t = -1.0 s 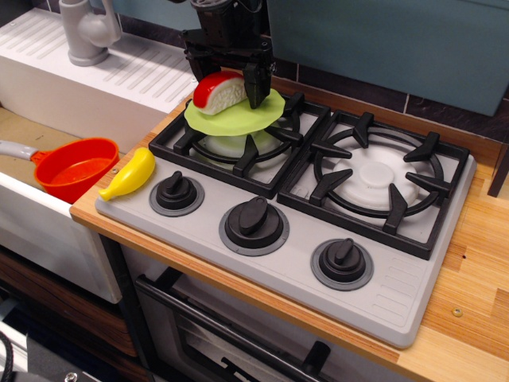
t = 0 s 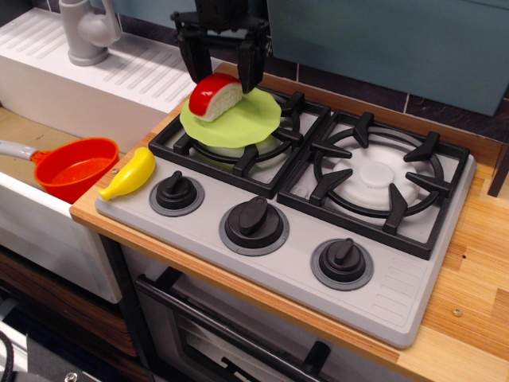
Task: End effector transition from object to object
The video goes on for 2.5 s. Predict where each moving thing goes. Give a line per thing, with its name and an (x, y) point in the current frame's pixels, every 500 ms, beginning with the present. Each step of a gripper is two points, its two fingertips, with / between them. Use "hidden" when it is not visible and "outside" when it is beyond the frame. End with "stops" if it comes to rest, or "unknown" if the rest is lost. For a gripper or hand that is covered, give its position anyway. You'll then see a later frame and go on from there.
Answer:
black robot gripper: (202, 82)/(248, 92) (195, 78)/(243, 85) (151, 81)/(200, 92) (148, 102)/(195, 116) (134, 129)/(180, 145) (131, 140)/(181, 156)

